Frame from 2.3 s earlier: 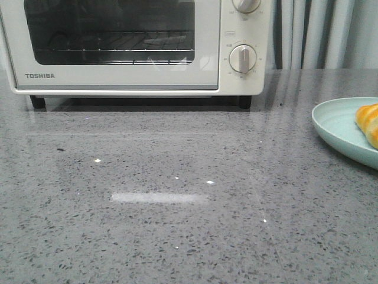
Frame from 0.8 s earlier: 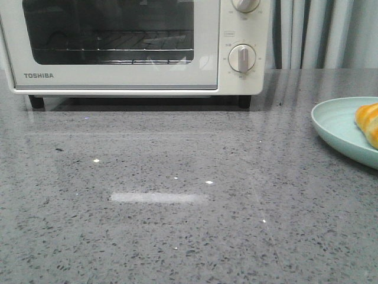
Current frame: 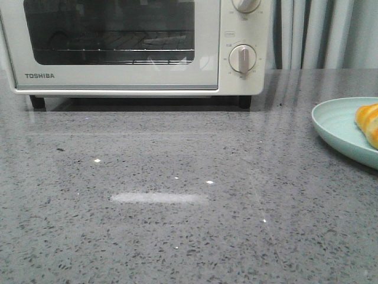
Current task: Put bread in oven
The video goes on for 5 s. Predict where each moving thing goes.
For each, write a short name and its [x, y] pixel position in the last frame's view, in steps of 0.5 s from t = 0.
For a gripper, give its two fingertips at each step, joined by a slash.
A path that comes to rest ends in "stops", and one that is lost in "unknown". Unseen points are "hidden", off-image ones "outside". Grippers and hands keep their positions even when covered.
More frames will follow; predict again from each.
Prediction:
oven door with glass window: [112, 40] [112, 40] [112, 40] [112, 40] [112, 40] [112, 40] [114, 46] [113, 73] [108, 117] stops

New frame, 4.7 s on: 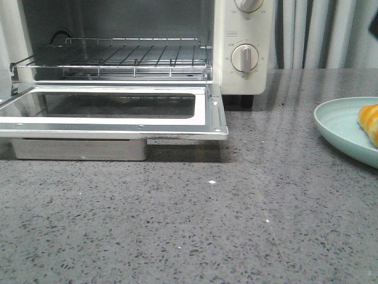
golden croissant bread: [373, 124] [373, 124] [374, 124] [375, 114] [373, 64] hidden [237, 4] [162, 6] [148, 20] [136, 33] [136, 36]
right gripper: [370, 31]/[377, 38] outside [376, 105]/[377, 104] outside outside outside outside outside outside [136, 24]/[147, 15] [128, 28]/[146, 14]

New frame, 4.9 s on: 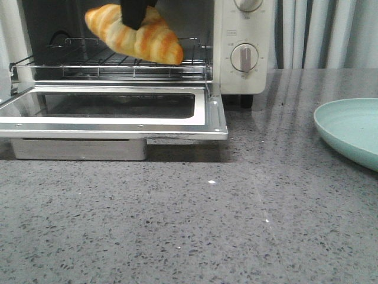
golden croissant bread: [135, 34] [144, 45] stops
right gripper: [132, 28]/[146, 15] [113, 30]/[142, 10] [114, 7]/[133, 0] outside outside outside outside outside outside outside outside

